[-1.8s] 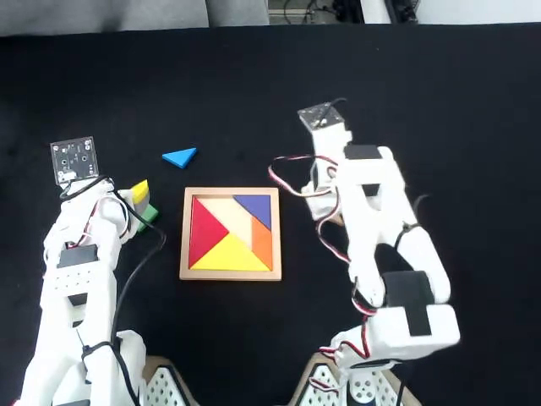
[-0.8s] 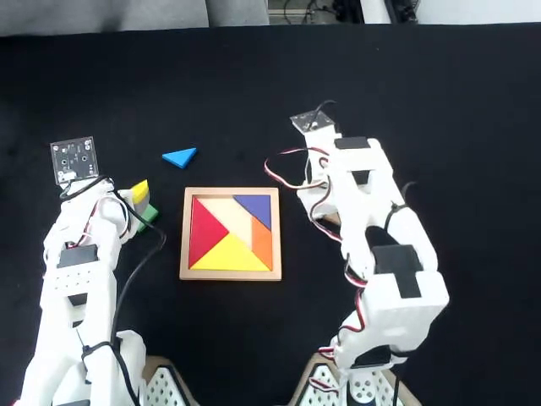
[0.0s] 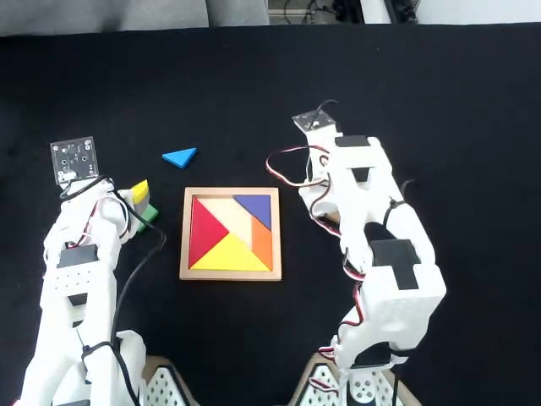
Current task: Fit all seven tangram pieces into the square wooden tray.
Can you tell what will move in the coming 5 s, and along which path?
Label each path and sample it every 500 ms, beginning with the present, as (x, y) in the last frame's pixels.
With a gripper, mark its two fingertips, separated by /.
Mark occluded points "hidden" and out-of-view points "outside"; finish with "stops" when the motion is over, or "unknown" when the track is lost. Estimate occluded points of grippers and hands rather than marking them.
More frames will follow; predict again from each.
small brown triangle: (336, 217) (338, 214) (303, 219) (269, 227) (248, 234) (247, 237) (246, 236) (244, 233) stops
right gripper: (327, 216)/(346, 209) (330, 216)/(346, 209) (295, 222)/(311, 215) (261, 228)/(278, 222) (240, 234)/(257, 230) (238, 236)/(255, 232) (238, 235)/(254, 231) (236, 232)/(252, 226) stops

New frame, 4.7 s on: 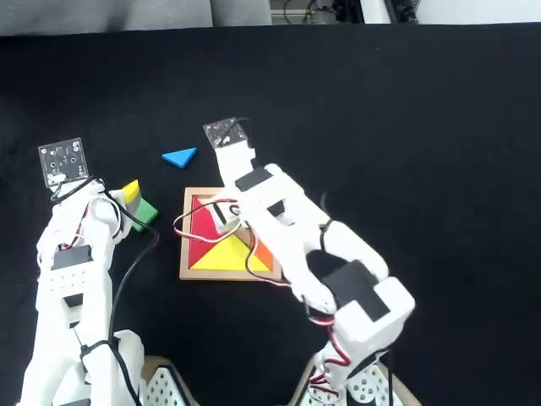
left gripper: (136, 186)/(91, 203) (136, 186)/(91, 203) (139, 190)/(94, 203) (151, 207)/(109, 205) (164, 225)/(123, 206) (159, 233)/(125, 206) (159, 231)/(129, 206) (159, 228)/(133, 205) (153, 230)/(130, 205) stops
right gripper: (234, 232)/(254, 226) (234, 229)/(255, 223) (242, 227)/(265, 221) (280, 224)/(304, 221) (318, 222)/(342, 222) stops

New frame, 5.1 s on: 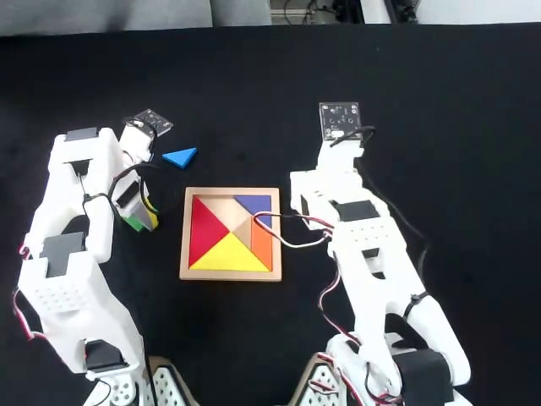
green square: (142, 215) (142, 214) (140, 219) (167, 215) (210, 203) (232, 201) (229, 208) (229, 210) (232, 207) (232, 209) (232, 212)
left gripper: (153, 229)/(129, 206) (154, 225)/(132, 206) (151, 228)/(132, 211) (182, 223)/(160, 206) (225, 211)/(203, 194) (246, 210)/(224, 192) (243, 218)/(222, 200) (243, 220)/(221, 201) (245, 218)/(224, 199) (246, 220)/(225, 201) (247, 223)/(225, 203)
right gripper: (318, 220)/(342, 220) (318, 220)/(342, 220) (318, 220)/(342, 220) (334, 214)/(359, 215) (358, 207)/(382, 210) (370, 204)/(394, 208) stops

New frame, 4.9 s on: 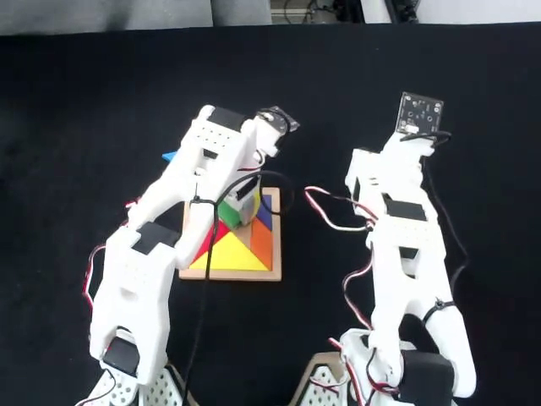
left gripper: (247, 223)/(225, 203) (247, 223)/(225, 203) (247, 224)/(225, 203) (247, 227)/(223, 202) (239, 216)/(216, 193) (229, 190)/(205, 171) (224, 198)/(200, 179) (214, 194)/(192, 175) (217, 186)/(192, 173) (189, 159)/(164, 150) (178, 142)/(156, 144)

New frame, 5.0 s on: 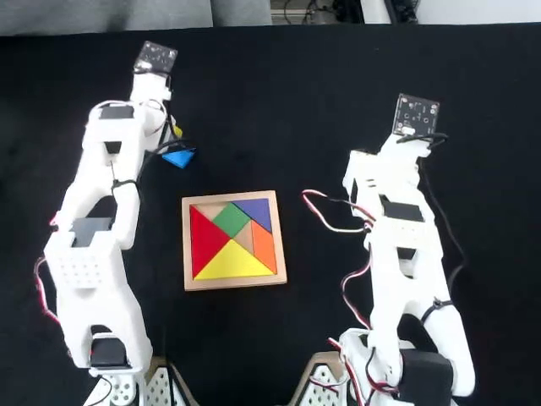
small blue triangle: (179, 157) (188, 173) stops
left gripper: (178, 142)/(156, 144) (179, 174)/(159, 163) (179, 162)/(156, 155) (195, 169)/(170, 163) (205, 173)/(175, 169) (207, 175)/(178, 170) (207, 176)/(178, 170) stops

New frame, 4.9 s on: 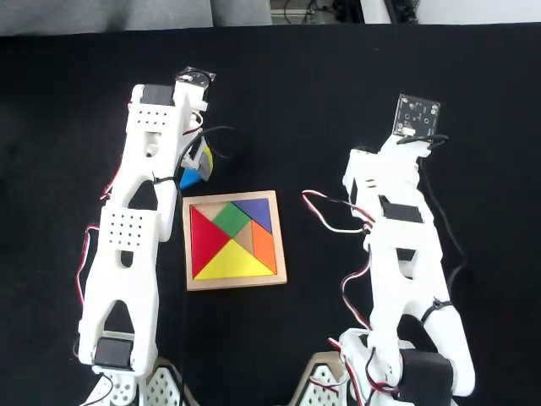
left gripper: (207, 180)/(180, 170) (207, 179)/(184, 171) (208, 179)/(188, 172) (206, 184)/(187, 173) (205, 191)/(185, 175) (205, 190)/(187, 175) (203, 182)/(187, 167) (204, 207)/(196, 190) (205, 221)/(202, 202) (211, 222)/(209, 204) (211, 222)/(209, 205)

